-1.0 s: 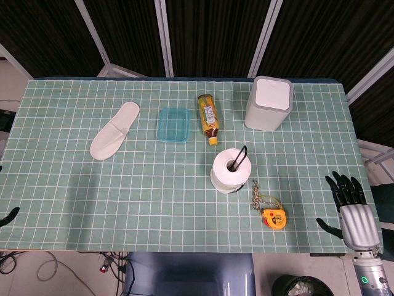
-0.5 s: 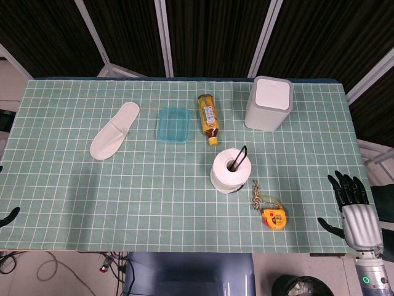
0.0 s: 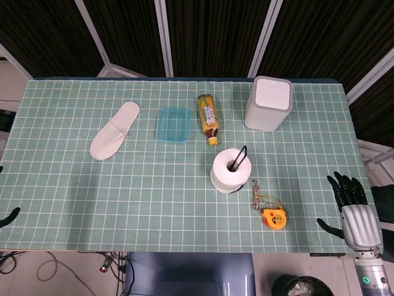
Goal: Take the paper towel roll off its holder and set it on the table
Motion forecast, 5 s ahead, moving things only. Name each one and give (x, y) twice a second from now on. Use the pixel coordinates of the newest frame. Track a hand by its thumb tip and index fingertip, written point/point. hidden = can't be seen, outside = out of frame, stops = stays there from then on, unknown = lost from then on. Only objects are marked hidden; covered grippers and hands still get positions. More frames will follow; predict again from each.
white paper towel roll: (231, 170) (231, 170) (231, 170) (231, 170) (228, 169) (226, 165) (227, 159) (228, 152) (262, 114) (292, 103) (294, 142)
black wire paper towel holder: (230, 173) (230, 173) (230, 173) (230, 173) (228, 171) (225, 168) (225, 163) (222, 165) (224, 160) stops
right robot hand: (318, 219)/(328, 176) (296, 220)/(308, 174) (263, 197)/(283, 163) (237, 193)/(253, 156) (223, 189)/(241, 154) (220, 182)/(238, 152) (221, 174)/(240, 148) (222, 170)/(245, 140) (251, 140)/(283, 102) (278, 131)/(313, 89) (286, 165)/(312, 125)

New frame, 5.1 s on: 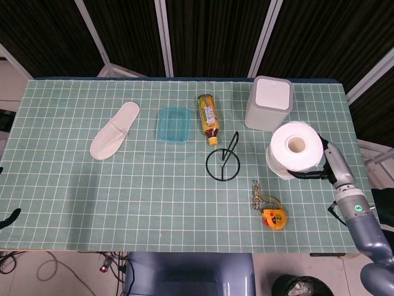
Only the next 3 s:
white paper towel roll: (295, 150) (263, 196) (227, 199) (213, 198) (208, 207) stops
right robot hand: (288, 171)/(311, 133) (263, 216)/(277, 178) (229, 221)/(239, 180) (216, 220)/(222, 179) (215, 227)/(215, 184) (237, 222)/(238, 175) (290, 215)/(299, 163)

